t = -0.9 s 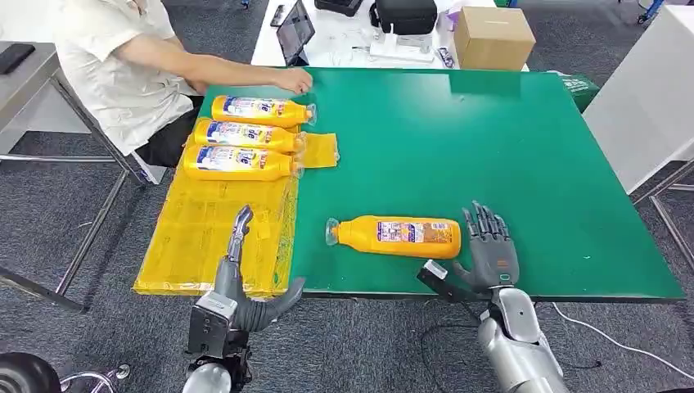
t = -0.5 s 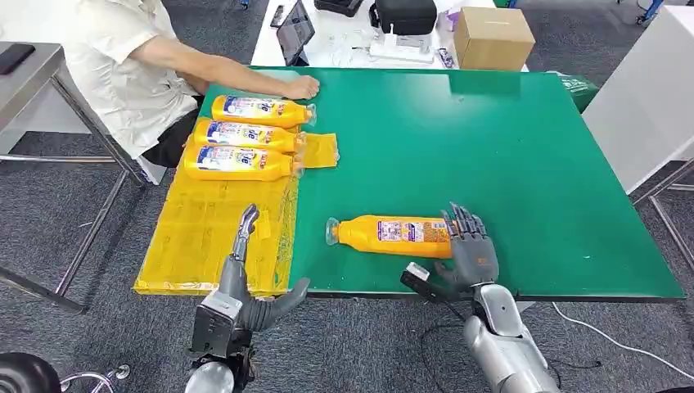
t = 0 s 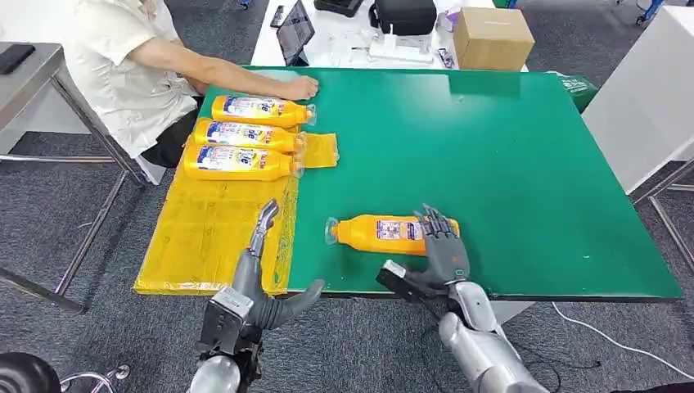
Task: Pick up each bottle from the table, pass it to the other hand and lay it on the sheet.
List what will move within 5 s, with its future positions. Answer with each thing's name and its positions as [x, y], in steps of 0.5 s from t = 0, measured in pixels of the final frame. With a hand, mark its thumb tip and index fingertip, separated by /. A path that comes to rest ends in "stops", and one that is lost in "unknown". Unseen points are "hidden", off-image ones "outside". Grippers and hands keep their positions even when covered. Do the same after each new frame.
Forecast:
orange juice bottle: [397, 236] [397, 233] [397, 229] [396, 227] [382, 225] [358, 223] [335, 221] [314, 224] [294, 231] [279, 239] [269, 242]
left robot hand: [322, 281]/[274, 200] [326, 281]/[283, 198] [329, 283]/[288, 199] [330, 283]/[290, 200] [324, 282]/[289, 209] [315, 279]/[288, 225] [306, 277]/[288, 241] [305, 272]/[288, 244] [308, 266]/[290, 239] [314, 262]/[291, 237] [298, 251]/[268, 232]
right robot hand: [406, 269]/[415, 212] [399, 258]/[420, 201] [399, 250]/[416, 207] [398, 246]/[417, 208] [387, 249]/[404, 210] [370, 255]/[381, 214] [353, 261]/[358, 217] [336, 269]/[339, 223] [319, 278]/[323, 231] [305, 287]/[310, 239] [303, 304]/[301, 235]

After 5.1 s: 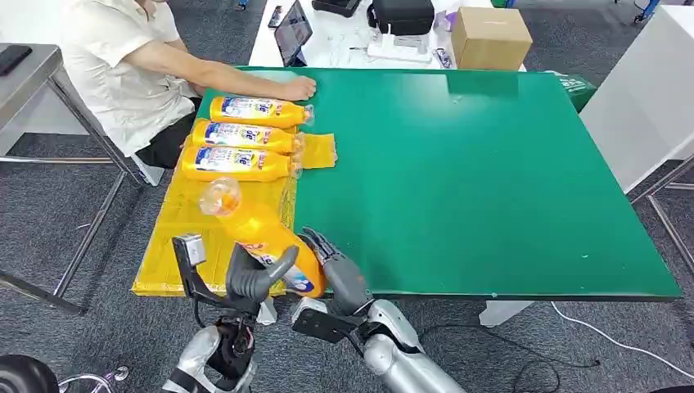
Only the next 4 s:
orange juice bottle: [267, 242] [224, 210] [240, 206] [241, 217] [245, 219] [251, 214] stops
left robot hand: [295, 249]/[264, 231] [250, 220]/[196, 194] [254, 226]/[239, 187] [258, 234]/[248, 184] [266, 238]/[258, 184] [274, 239]/[268, 184] [282, 237]/[276, 180] [281, 239]/[276, 182] [320, 269]/[295, 195]
right robot hand: [303, 307]/[299, 235] [297, 318]/[296, 242] [284, 326]/[278, 249] [281, 332]/[272, 253] [279, 336]/[269, 257] [277, 338]/[268, 259] [275, 338]/[266, 256] [271, 337]/[266, 259] [281, 341]/[298, 245]

